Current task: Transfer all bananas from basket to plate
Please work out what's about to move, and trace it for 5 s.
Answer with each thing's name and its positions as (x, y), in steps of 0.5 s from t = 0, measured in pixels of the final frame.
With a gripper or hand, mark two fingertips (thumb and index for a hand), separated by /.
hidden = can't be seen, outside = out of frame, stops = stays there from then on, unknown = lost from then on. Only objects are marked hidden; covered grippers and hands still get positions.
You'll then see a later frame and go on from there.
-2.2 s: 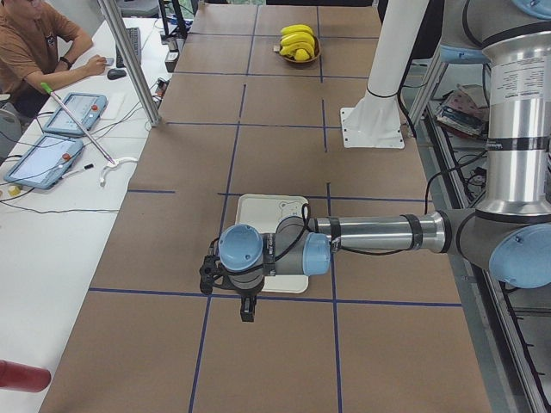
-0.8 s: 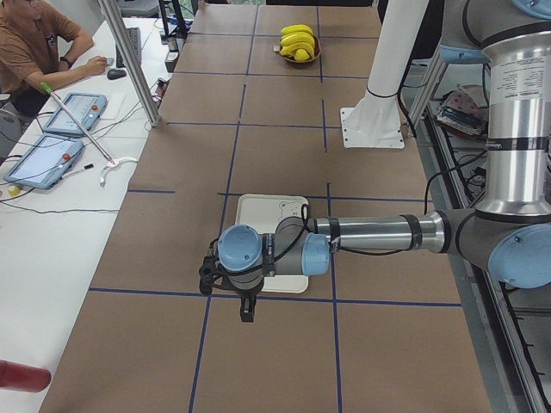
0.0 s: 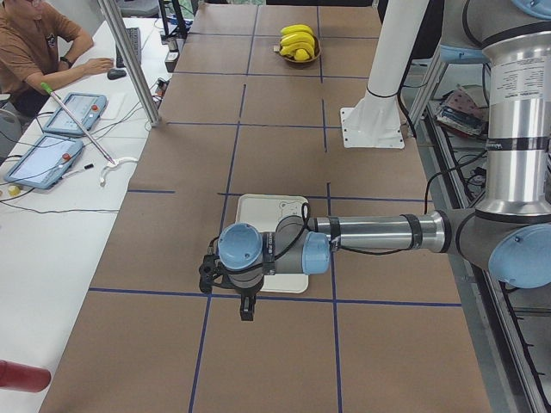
hand on the right: (54, 75)/(49, 81) (54, 75)/(49, 81) (54, 75)/(49, 81) (50, 42)/(45, 45) (45, 3)/(40, 0) stops
robot's right gripper: outside (273, 1)/outside (281, 7)/(280, 1) (296, 13)/(293, 7) (301, 19)/(298, 12) (305, 27)/(301, 19) (307, 29)/(302, 22) (306, 32)/(302, 24) (305, 33)/(301, 27) stops

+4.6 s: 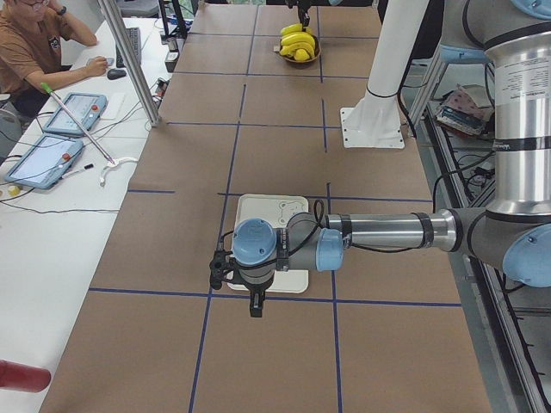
yellow banana: (297, 29) (297, 22) (296, 15) (283, 13) (265, 11) (252, 14) (255, 32) (274, 61) (286, 69) (293, 72) (298, 74)
robot's left gripper: (258, 308)/(261, 276) (257, 309)/(260, 277) (258, 308)/(260, 275) (258, 305)/(261, 272) (254, 297)/(258, 264) (238, 273)/(243, 243) (227, 222)/(230, 195) (231, 159)/(230, 135) (255, 111)/(250, 87) (275, 89)/(270, 66) (286, 83)/(282, 61)
robot's right gripper: (304, 33)/(302, 29) (304, 31)/(302, 28) (305, 22)/(303, 20) (292, 8)/(290, 6) (269, 1)/outside (257, 19)/(257, 18) (266, 45)/(266, 43) (281, 65)/(281, 64) (294, 74)/(294, 74) (301, 77)/(300, 78) (303, 78)/(302, 79)

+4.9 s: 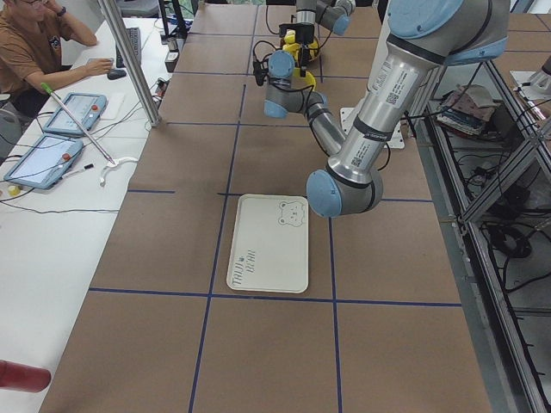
yellow banana: (298, 74) (299, 75) (301, 76) (301, 79) (292, 89) (284, 99) (278, 131) (273, 173) (269, 213) (269, 231) (269, 249)
robot's left gripper: (284, 83)/(281, 61) (290, 83)/(286, 62) (293, 82)/(290, 64) (293, 76)/(292, 67) (293, 77)/(291, 68) (284, 90)/(282, 82) (273, 129)/(272, 121) (267, 183)/(266, 175) (262, 224)/(261, 216) (262, 245)/(260, 236) (262, 257)/(260, 249)
robot's right gripper: (303, 78)/(302, 78) (305, 78)/(303, 79) (306, 78)/(304, 79) (306, 79)/(304, 79) (308, 73)/(304, 75) (309, 66)/(305, 69) (303, 63)/(300, 65) (291, 59)/(291, 59) (285, 56)/(286, 55) stops

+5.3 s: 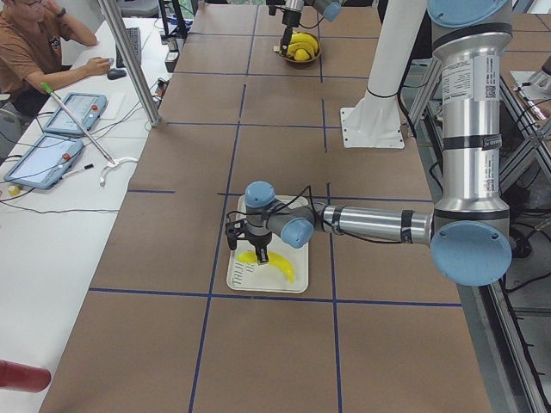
robot's left gripper: (261, 264)/(259, 255) (259, 270)/(256, 253) (255, 264)/(251, 241) (252, 256)/(249, 233) (250, 251)/(247, 228) (250, 246)/(247, 224) (252, 242)/(249, 219) stops
robot's right gripper: (283, 56)/(285, 54) (280, 50)/(282, 48) (282, 39)/(283, 33) (288, 26)/(288, 20) (298, 32)/(297, 26) (304, 40)/(303, 33) (306, 40)/(305, 35) (307, 43)/(306, 37) (308, 43)/(307, 39) (307, 41)/(307, 37) (308, 33)/(308, 30)

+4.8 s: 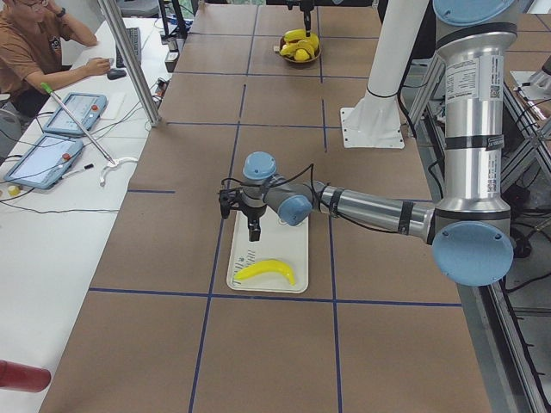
yellow banana: (303, 36) (297, 24) (292, 21) (289, 40) (286, 59) (285, 76) (293, 83) (298, 84) stops
hand on the left: (102, 59)/(110, 60) (102, 59)/(110, 60) (103, 59)/(110, 60) (103, 59)/(111, 60) (104, 59)/(112, 60) (104, 59)/(113, 60) (104, 59)/(113, 60) (104, 59)/(113, 60) (73, 44)/(77, 43) (42, 29)/(41, 26) (10, 14)/(5, 9)
hand on the right: (45, 6)/(40, 2) (45, 6)/(40, 2) (45, 6)/(40, 2) (45, 6)/(40, 2) (45, 6)/(40, 2) (45, 6)/(40, 2) (45, 6)/(40, 2) (45, 6)/(40, 2) (49, 27)/(44, 27) (53, 49)/(48, 52) (56, 71)/(52, 77)
robot's left gripper: (252, 239)/(249, 217) (252, 239)/(250, 216) (252, 238)/(250, 215) (244, 213)/(243, 191) (245, 155)/(244, 133) (260, 113)/(255, 91) (277, 95)/(274, 73) (284, 91)/(281, 69) (286, 92)/(284, 71) (288, 91)/(286, 75) (287, 88)/(286, 80)
robot's right gripper: (308, 37)/(308, 34) (307, 26)/(307, 23) (292, 20)/(290, 17) (279, 42)/(277, 39) (285, 67)/(283, 64) (293, 80)/(291, 78) (298, 83)/(296, 82) (303, 86)/(301, 85) stops

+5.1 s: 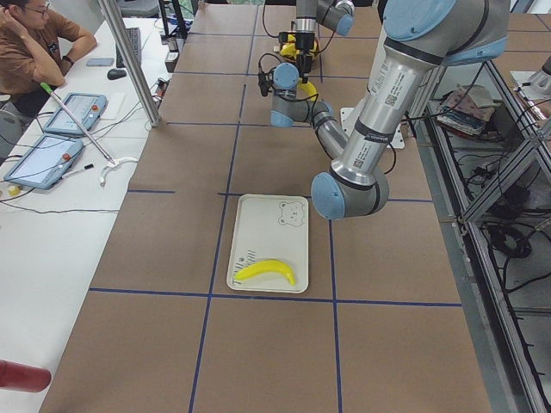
yellow banana: (300, 87) (288, 101) (279, 125) (275, 174) (272, 222) (269, 236) (266, 240) stops
robot's left gripper: (287, 89)/(286, 80) (284, 95)/(283, 87) (265, 132)/(262, 124) (257, 203)/(255, 194) (260, 233)/(257, 225) (260, 244)/(257, 236) (260, 246)/(255, 229) (260, 225)/(255, 203) (261, 204)/(257, 182) stops
robot's right gripper: (305, 84)/(301, 83) (304, 81)/(300, 80) (298, 77)/(294, 74) (288, 74)/(287, 70) (285, 73)/(284, 68) (284, 71)/(283, 67) (282, 67)/(282, 62) (282, 53)/(282, 47) (287, 36)/(286, 29) (293, 37)/(293, 29) (300, 44)/(298, 35)

